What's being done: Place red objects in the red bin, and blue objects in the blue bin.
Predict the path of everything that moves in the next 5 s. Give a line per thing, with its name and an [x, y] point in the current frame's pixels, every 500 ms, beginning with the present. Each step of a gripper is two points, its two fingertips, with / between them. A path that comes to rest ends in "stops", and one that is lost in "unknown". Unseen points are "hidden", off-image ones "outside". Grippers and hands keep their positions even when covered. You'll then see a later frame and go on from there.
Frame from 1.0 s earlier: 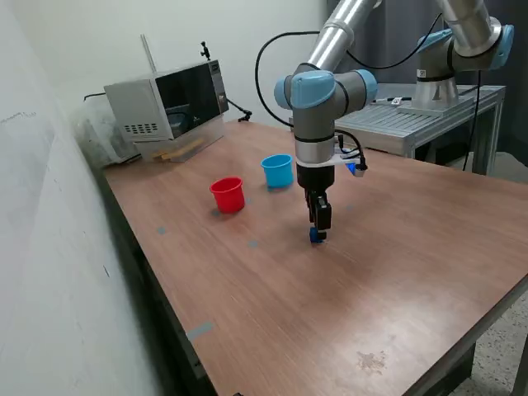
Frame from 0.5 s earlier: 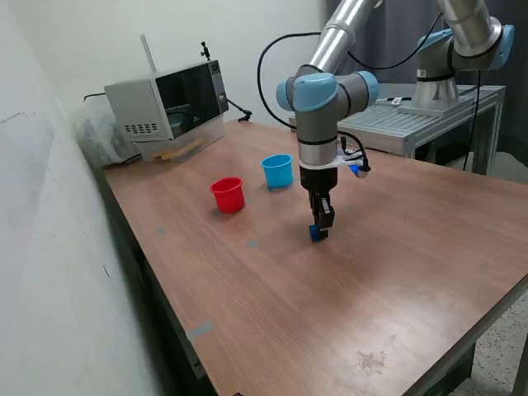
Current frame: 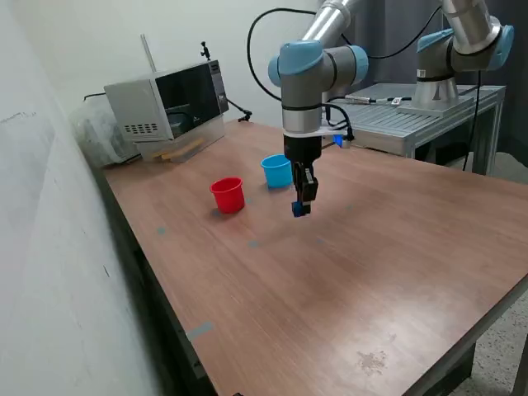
small blue block: [299, 209] [290, 166] [287, 144] [286, 138] [281, 141] [275, 146] hidden hidden hidden hidden hidden
gripper: [306, 210]/[306, 210] [294, 163]/[294, 163] [294, 140]/[294, 140] [291, 138]/[291, 138] [286, 142]/[286, 142] [279, 147]/[279, 147] [276, 149]/[276, 149] [277, 139]/[276, 150] [299, 109]/[305, 118] [342, 65]/[361, 69] [365, 48]/[389, 50]

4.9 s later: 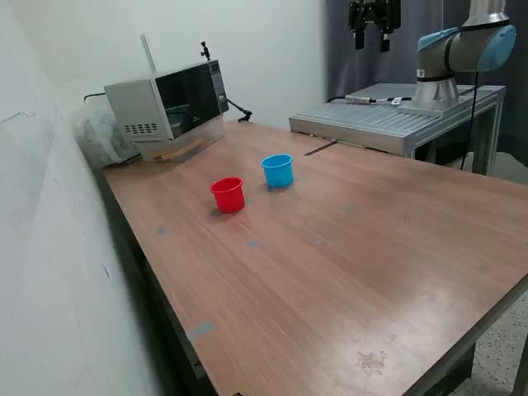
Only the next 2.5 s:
gripper: [361, 49]/[384, 51] [391, 47]/[417, 51] [403, 44]/[430, 48] stops

